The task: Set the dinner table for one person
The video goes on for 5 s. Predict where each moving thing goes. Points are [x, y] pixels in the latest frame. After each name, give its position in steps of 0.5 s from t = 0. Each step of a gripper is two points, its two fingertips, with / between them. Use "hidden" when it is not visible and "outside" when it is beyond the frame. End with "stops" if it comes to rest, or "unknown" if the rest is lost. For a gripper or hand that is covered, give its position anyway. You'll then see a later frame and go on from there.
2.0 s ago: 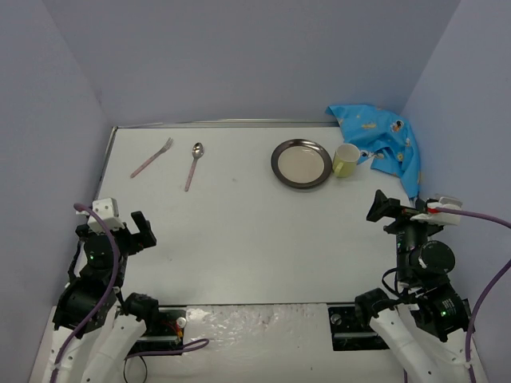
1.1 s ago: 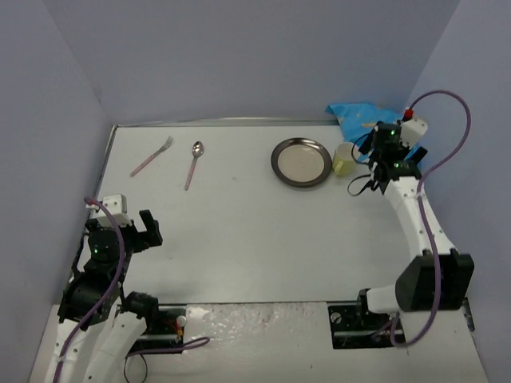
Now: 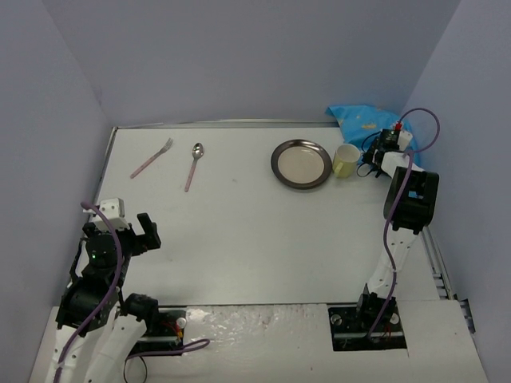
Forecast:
blue patterned placemat: [382, 142] [382, 140] [398, 111] [339, 105] [231, 168] [214, 208] [219, 213] [219, 213] [222, 213] [225, 215] [207, 224]
left gripper: [87, 221]/[141, 214] [87, 221]/[141, 213] [86, 222]/[140, 214] [82, 229]/[135, 217] [79, 237]/[127, 220] [120, 229]/[159, 215] [161, 218]/[195, 213] [161, 224]/[188, 213] [168, 216]/[187, 210] [179, 203]/[184, 201] [148, 198]/[152, 196]
right gripper: [366, 157]/[393, 166] [386, 157]/[390, 159] [400, 80]/[405, 80] [336, 44]/[340, 41] [254, 131]/[255, 127] [260, 197]/[262, 193] [270, 207]/[272, 203] [271, 207]/[274, 203] [274, 208]/[276, 204] [278, 206]/[281, 202] [284, 233]/[298, 229]

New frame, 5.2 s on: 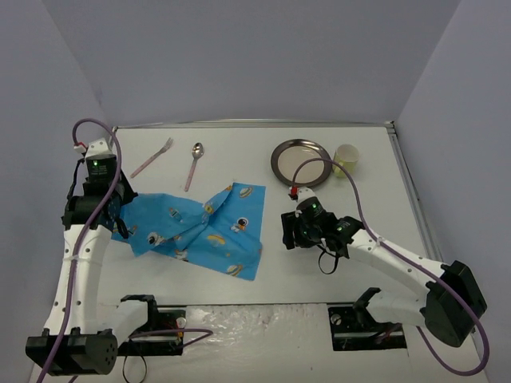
blue patterned placemat: [198, 228] [198, 237] [198, 237] [199, 236] [197, 225] [197, 171] [197, 216] [201, 236] [205, 242] stops
left gripper: [132, 196]/[137, 194] [139, 215]/[143, 212] [139, 219]/[144, 217] [139, 221]/[143, 218] [134, 203]/[138, 201] [120, 157]/[125, 155] [113, 188]/[128, 178] [107, 203]/[132, 187] [105, 212]/[136, 191] [121, 221]/[146, 200] [130, 229]/[151, 209]
right gripper: [287, 247]/[306, 243] [264, 229]/[281, 223] [249, 215]/[265, 209] [252, 208]/[263, 204] [255, 188]/[259, 186] [262, 136]/[266, 133] [266, 198]/[270, 194] [271, 232]/[284, 226] [278, 237]/[299, 231] [276, 214]/[295, 212] [278, 203]/[285, 202]

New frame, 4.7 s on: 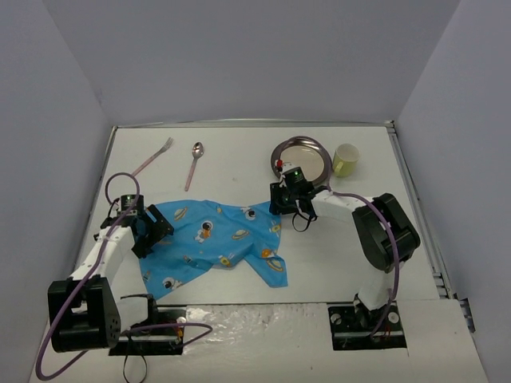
blue patterned placemat: [205, 242] [210, 239] [231, 234] [244, 236] [244, 237] [242, 238] [240, 239] [235, 245] [233, 242] [232, 241] [227, 239]
left gripper: [129, 225]/[152, 205] [130, 231]/[151, 212] [129, 229]/[150, 210] [122, 204]/[149, 185] [138, 187]/[162, 171] [160, 199]/[171, 193] [165, 209]/[173, 205] [142, 236]/[172, 220] [141, 221]/[176, 207] [146, 210]/[178, 200] [156, 203]/[164, 202]
right gripper: [272, 212]/[287, 210] [282, 196]/[286, 195] [298, 176]/[302, 175] [307, 185]/[311, 184] [302, 201]/[306, 200] [301, 204]/[305, 203] [303, 207]/[307, 206] [308, 211]/[312, 210] [308, 211]/[312, 210] [306, 211]/[310, 210] [301, 207]/[305, 206]

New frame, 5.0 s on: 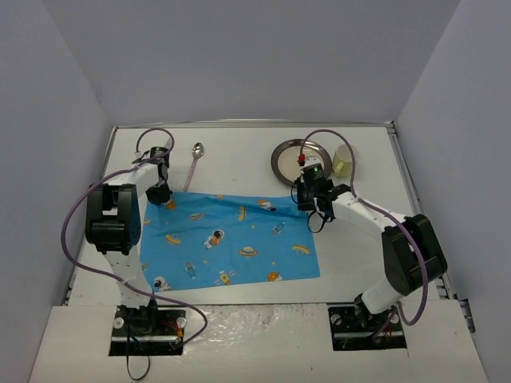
blue patterned placemat: [227, 239] [206, 239] [193, 231] [190, 229] [189, 230] [184, 231] stops
left gripper: [157, 203]/[163, 202] [137, 204]/[142, 203] [137, 189]/[141, 188] [112, 181]/[142, 178] [110, 189]/[143, 181] [111, 195]/[144, 186] [112, 208]/[137, 194] [113, 207]/[134, 193] [109, 206]/[130, 193] [104, 202]/[127, 188] [75, 172]/[115, 152]
right gripper: [300, 207]/[304, 206] [273, 191]/[277, 191] [268, 185]/[272, 184] [265, 209]/[281, 204] [256, 245]/[273, 238] [246, 266]/[262, 258] [249, 271]/[266, 263] [259, 255]/[277, 247] [255, 246]/[273, 240] [256, 238]/[275, 233] [269, 214]/[299, 216]

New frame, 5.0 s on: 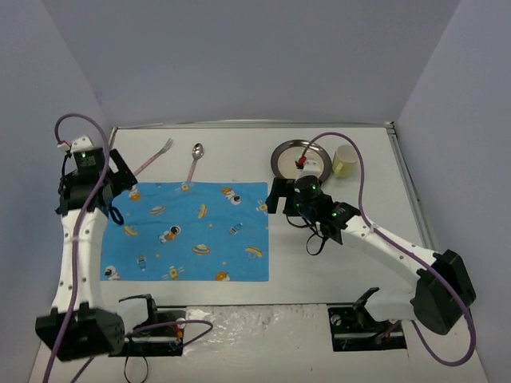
silver-rimmed plate: [301, 164] [301, 164] [301, 164] [300, 164] [300, 164] [300, 166] [286, 169] [236, 179] [188, 224] [179, 217] [176, 228]
left gripper: [73, 170]/[114, 150] [96, 211]/[137, 196] [100, 211]/[140, 198] [100, 210]/[140, 198] [100, 209]/[140, 197] [100, 209]/[141, 197] [97, 210]/[137, 197] [96, 210]/[136, 196] stops
right gripper: [270, 212]/[300, 215] [300, 199]/[314, 212] [302, 192]/[312, 203] [303, 188]/[310, 197] [304, 184]/[307, 190] [305, 184]/[307, 190] [297, 186]/[299, 191] [257, 188]/[259, 192] [212, 223]/[215, 227] [202, 218]/[204, 221] [199, 228]/[202, 231]

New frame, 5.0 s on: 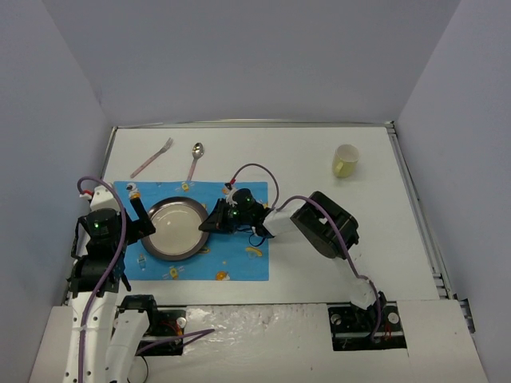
pink-handled spoon: [194, 164] [194, 164] [194, 164] [194, 164] [194, 164] [194, 164] [194, 164] [194, 156] [188, 128] [234, 182] [236, 228]
left gripper: [93, 212]/[134, 198] [93, 212]/[134, 198] [94, 210]/[135, 196] [102, 195]/[141, 183] [139, 134]/[172, 129] [174, 132]/[200, 130] [182, 144]/[202, 142] [192, 150]/[196, 150] [185, 119]/[190, 119] [233, 172]/[238, 173] [234, 220]/[239, 221]
right gripper: [199, 228]/[202, 231] [200, 228]/[203, 231] [201, 220]/[212, 225] [219, 202]/[238, 206] [261, 185]/[285, 193] [272, 191]/[296, 201] [273, 196]/[298, 205] [275, 196]/[299, 205] [280, 191]/[304, 203] [289, 193]/[313, 207] [292, 199]/[316, 214]

